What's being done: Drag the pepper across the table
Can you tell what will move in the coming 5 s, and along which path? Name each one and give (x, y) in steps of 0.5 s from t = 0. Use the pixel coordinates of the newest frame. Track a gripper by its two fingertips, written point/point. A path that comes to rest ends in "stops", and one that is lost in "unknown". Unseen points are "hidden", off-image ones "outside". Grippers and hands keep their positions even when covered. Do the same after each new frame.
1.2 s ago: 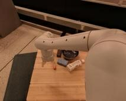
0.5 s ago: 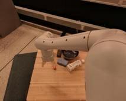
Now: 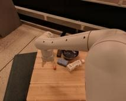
robot's right gripper: (44, 67)/(56, 65) (44, 67)/(56, 65) (43, 64)/(55, 62) (43, 54)/(55, 51) (44, 59)/(55, 56) (45, 63)/(56, 61) (46, 64)/(56, 61) (45, 66)/(55, 62) (47, 67)/(57, 63) (47, 67)/(57, 64) (48, 68)/(54, 66)

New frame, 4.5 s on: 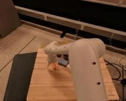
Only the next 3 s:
red chili pepper: (54, 64) (52, 64) (51, 64) (43, 63) (31, 64) (23, 66) (22, 66)
robot's right gripper: (47, 67)/(57, 64) (48, 68)/(54, 66) (51, 66)/(52, 66) (42, 65)/(43, 64) (32, 67)/(32, 66) (24, 69)/(26, 67) (20, 72)/(29, 64)

